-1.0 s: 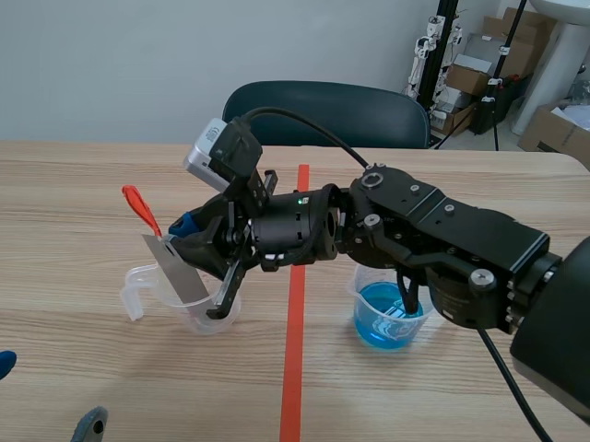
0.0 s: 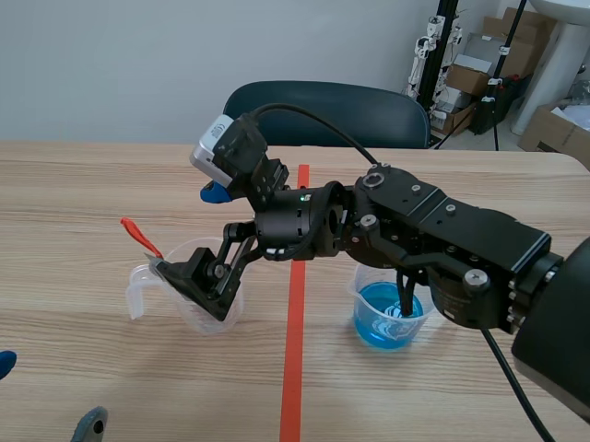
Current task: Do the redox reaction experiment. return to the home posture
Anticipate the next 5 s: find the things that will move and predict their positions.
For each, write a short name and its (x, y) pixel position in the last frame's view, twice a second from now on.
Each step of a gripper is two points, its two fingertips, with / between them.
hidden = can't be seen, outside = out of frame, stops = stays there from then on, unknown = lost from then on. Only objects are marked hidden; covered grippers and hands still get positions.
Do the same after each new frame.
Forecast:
empty clear measuring cup: (194, 286) (194, 286) (193, 288) (193, 289) (189, 350) (185, 357) stops
metal strip with red handle: (172, 276) (172, 276) (171, 280) (169, 285) (196, 405) (195, 413) stops
robot's left gripper: (14, 368)/(91, 416) outside/(69, 413) outside/(44, 425) outside/(44, 425) outside/(34, 418) outside/(4, 327) outside/(56, 289) (19, 152)/(92, 244) (21, 61)/(94, 170) (29, 64)/(98, 175) (29, 64)/(98, 175)
robot's right gripper: (156, 254)/(205, 194) (156, 254)/(205, 194) (156, 255)/(205, 194) (182, 226)/(227, 168) (280, 128)/(320, 86) (418, 59)/(460, 30) (489, 72)/(558, 21) (477, 112)/(567, 32) (453, 106)/(559, 13) (444, 104)/(551, 3) (432, 117)/(534, 17)

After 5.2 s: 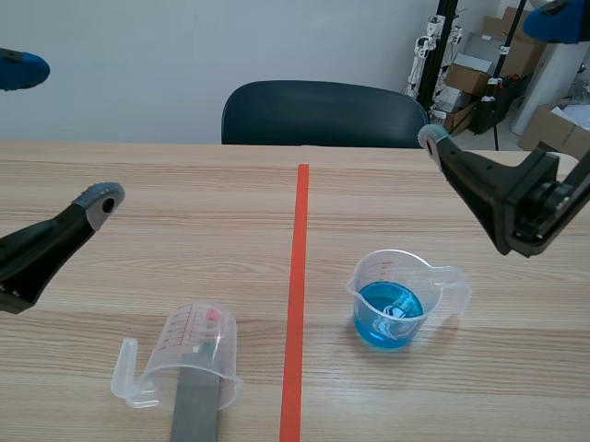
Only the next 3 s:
robot's left gripper: (36, 76)/(103, 183) (59, 115)/(115, 215) stops
robot's right gripper: (432, 120)/(534, 20) (433, 122)/(534, 21) (441, 109)/(548, 10) (447, 101)/(559, 3) (446, 103)/outside (448, 111)/(557, 9) unknown

